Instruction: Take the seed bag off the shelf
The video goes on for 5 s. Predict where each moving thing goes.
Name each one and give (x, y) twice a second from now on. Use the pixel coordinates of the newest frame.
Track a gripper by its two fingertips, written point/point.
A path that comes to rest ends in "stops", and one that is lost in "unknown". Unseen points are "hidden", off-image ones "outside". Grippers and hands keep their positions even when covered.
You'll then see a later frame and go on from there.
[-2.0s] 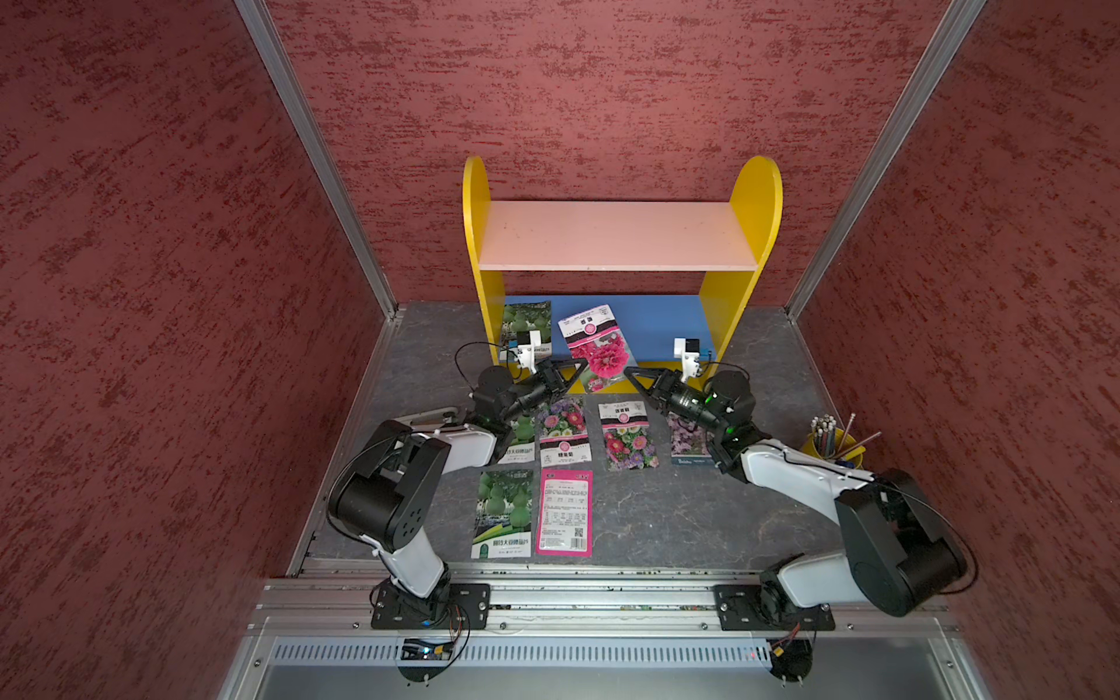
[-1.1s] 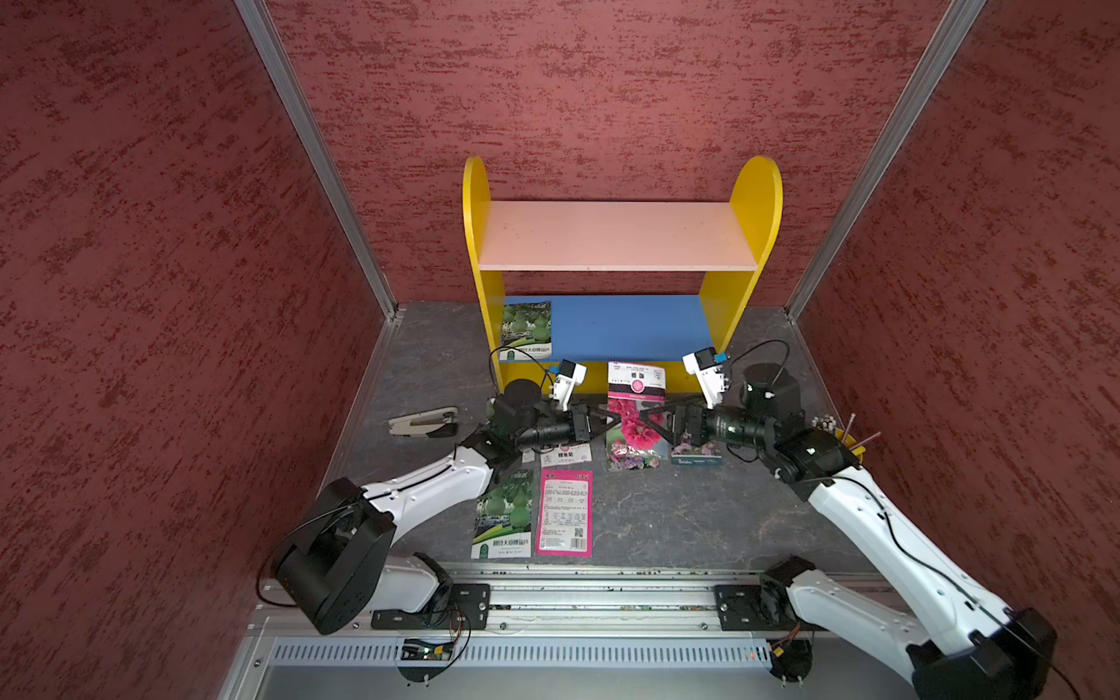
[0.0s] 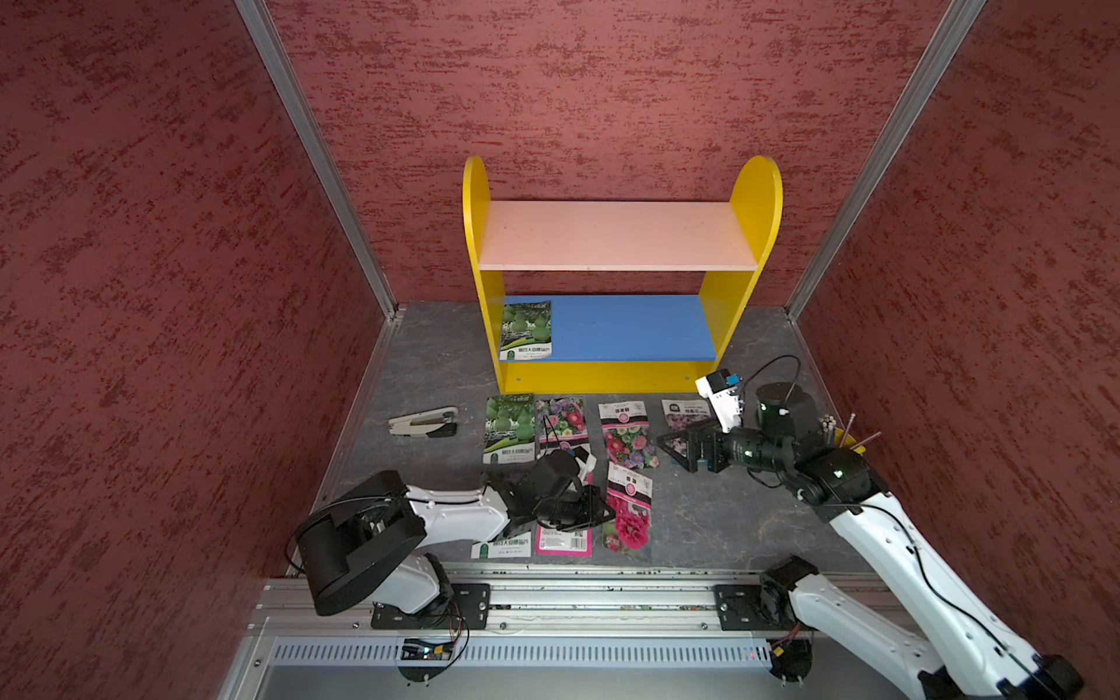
robot's left gripper: (614, 517)/(614, 517) (609, 523)/(610, 523) (607, 524)/(625, 517) (589, 519)/(625, 507) (554, 420)/(586, 414) (524, 381)/(560, 377) (524, 346)/(563, 346) (523, 313)/(564, 316) (520, 314)/(560, 316) (522, 326)/(562, 329) (535, 334)/(574, 337)
robot's right gripper: (657, 442)/(685, 429) (659, 445)/(686, 434) (663, 446)/(690, 434) (662, 445)/(689, 433) (634, 422)/(658, 417) (607, 395)/(633, 388) (609, 395)/(633, 386) (611, 404)/(635, 394) (613, 404)/(637, 395) stops

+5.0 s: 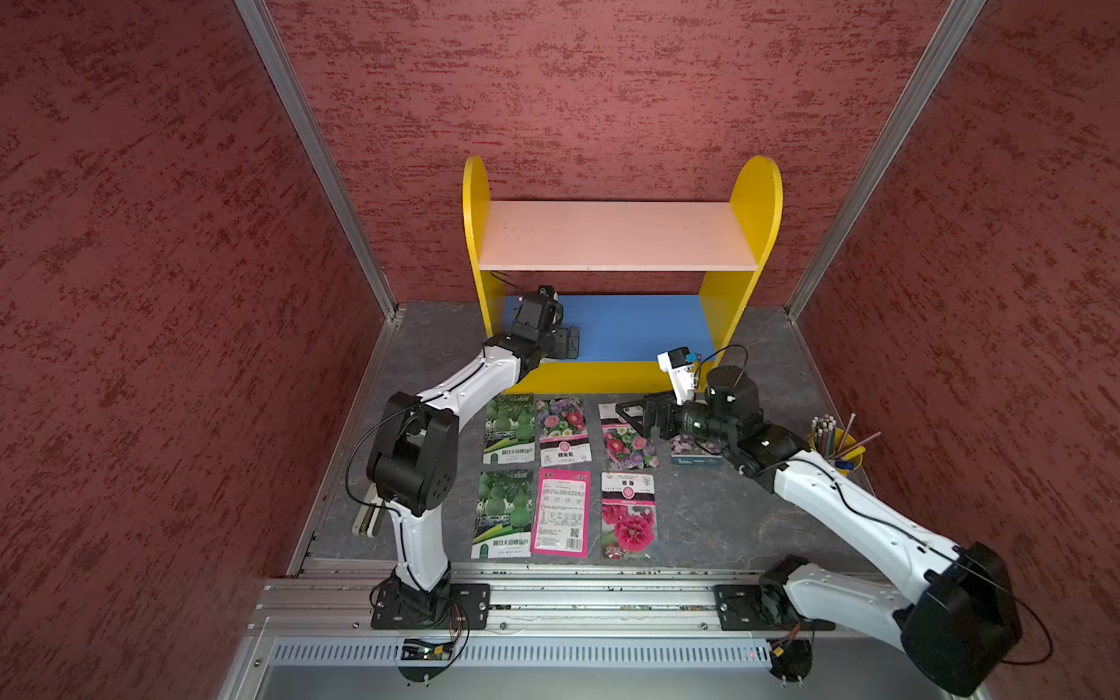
green vegetable seed bag: (537, 334) (548, 343) (551, 343) (551, 345) (551, 345) (550, 343) (564, 346) (580, 350) (582, 360) (585, 364) (598, 378)
robot's left gripper: (537, 335)/(576, 338) (545, 342)/(584, 344) (532, 364)/(569, 366) (531, 411)/(564, 409) (532, 434)/(561, 429) (533, 436)/(561, 430) (530, 432)/(556, 424) (533, 419)/(550, 408) (551, 402)/(562, 391) (571, 384)/(572, 382) (579, 385)/(579, 385)
robot's right gripper: (616, 408)/(642, 400) (618, 405)/(643, 398) (602, 387)/(625, 396) (585, 365)/(599, 377) (569, 357)/(579, 368) (565, 359)/(570, 366) (569, 362)/(569, 362) (601, 373)/(602, 373) (605, 384)/(605, 384) (607, 389)/(608, 389) (609, 392)/(617, 397)

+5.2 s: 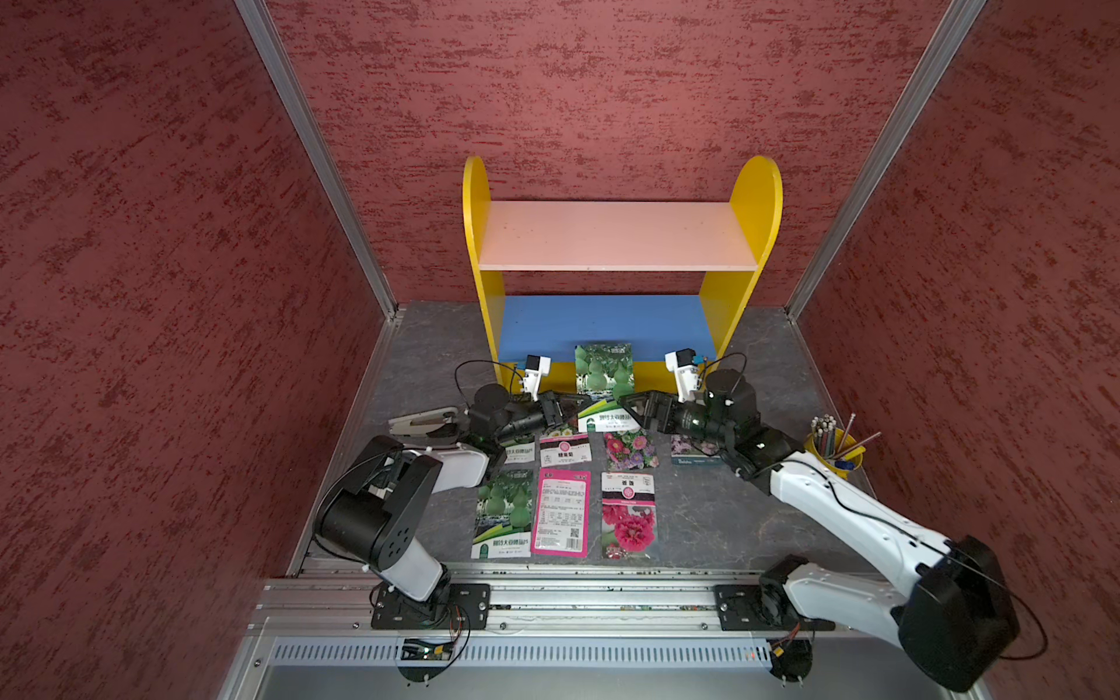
green vegetable seed bag: (605, 387) (661, 455) (693, 486) (704, 500) (705, 506) stops
robot's left gripper: (590, 400)/(590, 400) (644, 460)/(645, 460) (678, 490)/(678, 490) (691, 505)/(691, 505) (691, 513)/(697, 510) (681, 526)/(704, 512) (671, 512)/(705, 502) (612, 435)/(650, 433) (495, 388)/(537, 382) (428, 400)/(468, 388) (426, 398)/(464, 391)
robot's right gripper: (620, 399)/(642, 403) (652, 414)/(688, 404) (655, 442)/(684, 417) (663, 451)/(689, 421) (668, 453)/(694, 423) (674, 457)/(701, 426) (674, 453)/(701, 423) (659, 434)/(691, 412) (658, 412)/(698, 398) (701, 385)/(745, 382) (719, 383)/(761, 385)

